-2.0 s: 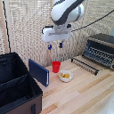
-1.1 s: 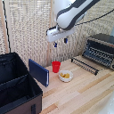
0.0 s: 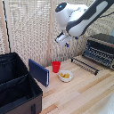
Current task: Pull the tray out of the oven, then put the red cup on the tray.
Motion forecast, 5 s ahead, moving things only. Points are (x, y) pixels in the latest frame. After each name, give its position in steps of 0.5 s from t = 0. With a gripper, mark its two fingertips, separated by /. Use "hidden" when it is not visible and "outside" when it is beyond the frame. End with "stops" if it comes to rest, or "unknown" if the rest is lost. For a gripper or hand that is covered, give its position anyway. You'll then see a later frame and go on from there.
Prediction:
dark metal oven tray: (105, 50) (105, 50) (105, 50) (105, 50) (105, 50) (105, 50) (105, 50) (105, 50) (105, 50) (104, 50) (101, 51)
gripper: (76, 39)/(69, 46) (80, 39)/(73, 46) (84, 42)/(78, 50) (87, 44)/(82, 52) (92, 44)/(88, 53) (97, 46)/(92, 54) (100, 48)/(95, 55) (102, 50)/(97, 57) (102, 52)/(99, 55) (101, 52)/(100, 53) (95, 55)/(94, 55)

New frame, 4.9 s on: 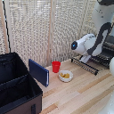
dark metal oven tray: (101, 51) (99, 52) stops
gripper: (96, 54)/(96, 55) (92, 55)/(91, 56) (90, 55)/(87, 59) (87, 50)/(82, 57) (88, 46)/(82, 53) (85, 45)/(78, 52) (80, 46)/(72, 52) (76, 46)/(67, 51) (71, 50)/(62, 53) (67, 56)/(58, 57) (65, 59)/(56, 59)

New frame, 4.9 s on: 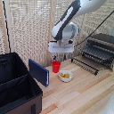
red cup: (56, 67) (56, 67) (56, 67) (56, 67) (56, 67) (57, 62) (58, 55) (59, 49) (67, 44) (76, 39) (84, 39)
gripper: (65, 59)/(56, 59) (64, 60)/(56, 60) (65, 63)/(56, 63) (66, 65)/(57, 65) (67, 68)/(59, 68) (65, 68)/(61, 69) (62, 65)/(62, 65) (63, 52)/(63, 52) (69, 44)/(69, 44) (79, 41)/(79, 41) (90, 41)/(89, 41)

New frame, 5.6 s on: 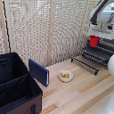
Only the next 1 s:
red cup: (94, 41) (94, 44) (95, 47)
gripper: (99, 43)/(99, 43) (100, 46)/(100, 46) (100, 49)/(99, 49)

